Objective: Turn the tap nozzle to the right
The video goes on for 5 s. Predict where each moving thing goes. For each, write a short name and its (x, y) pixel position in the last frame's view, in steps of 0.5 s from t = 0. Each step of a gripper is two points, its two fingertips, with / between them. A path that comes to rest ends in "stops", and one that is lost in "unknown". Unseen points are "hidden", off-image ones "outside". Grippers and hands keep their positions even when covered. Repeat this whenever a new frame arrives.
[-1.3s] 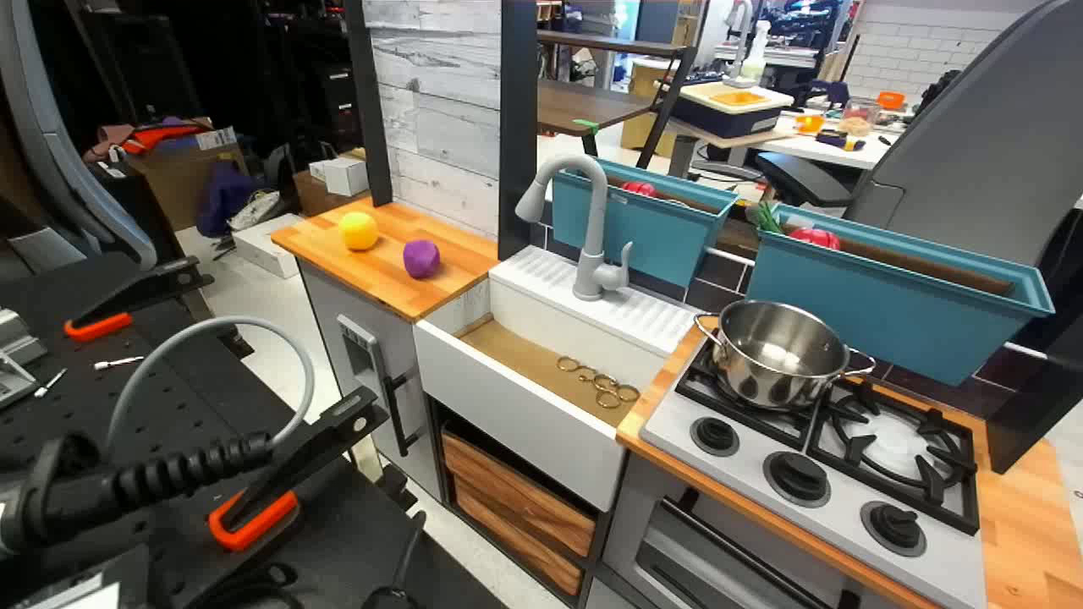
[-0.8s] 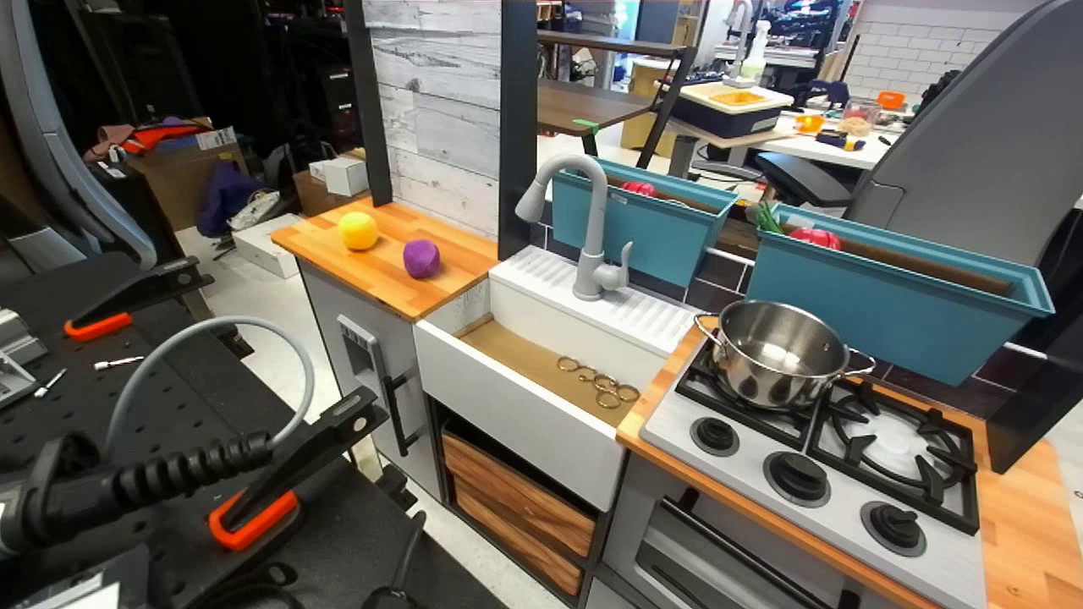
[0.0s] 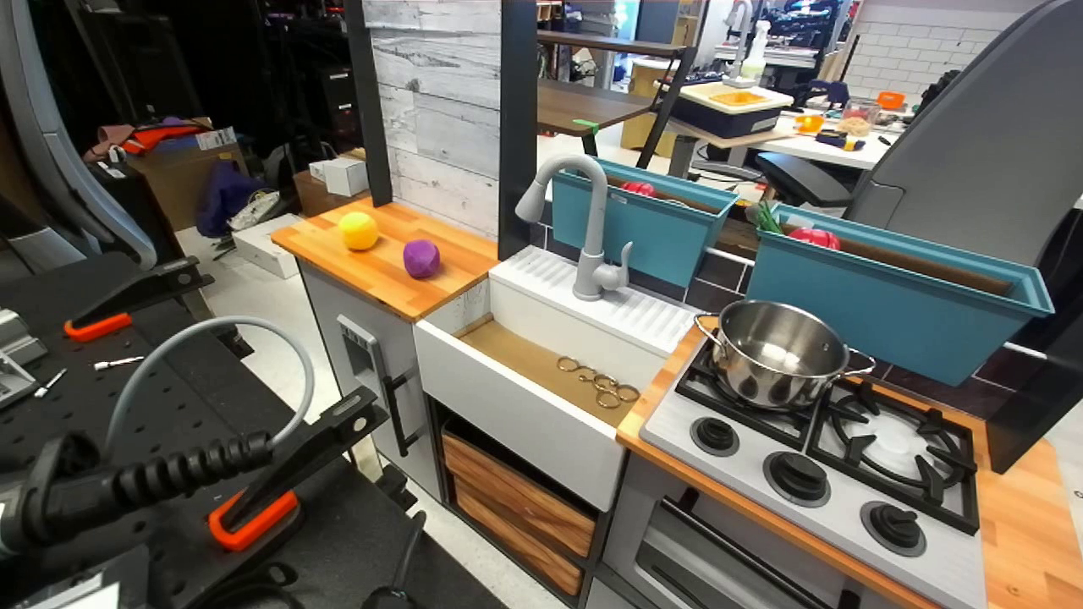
gripper: outside outside (432, 143)/(380, 122) (493, 207)/(458, 187) (486, 220)/(468, 197) (525, 210)/(512, 188) (537, 202)/(526, 181) (545, 227)/(535, 208) (547, 225)/(541, 216) (556, 234)/(544, 228) (584, 247)/(562, 243)

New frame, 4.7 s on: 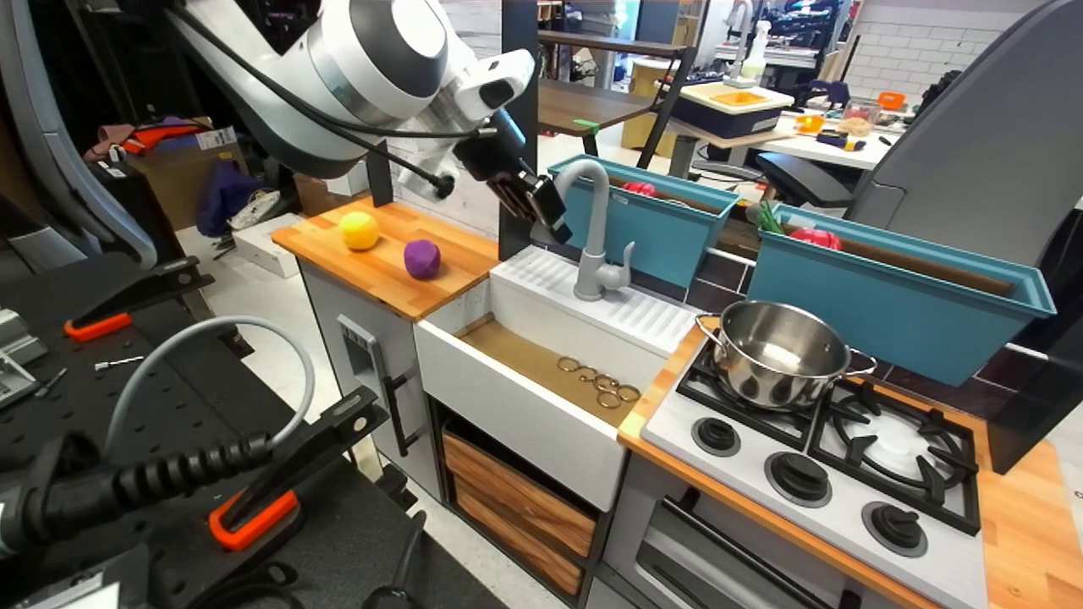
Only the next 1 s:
gripper: (565, 239)/(550, 233) (590, 250)/(567, 246) (604, 256)/(576, 252)

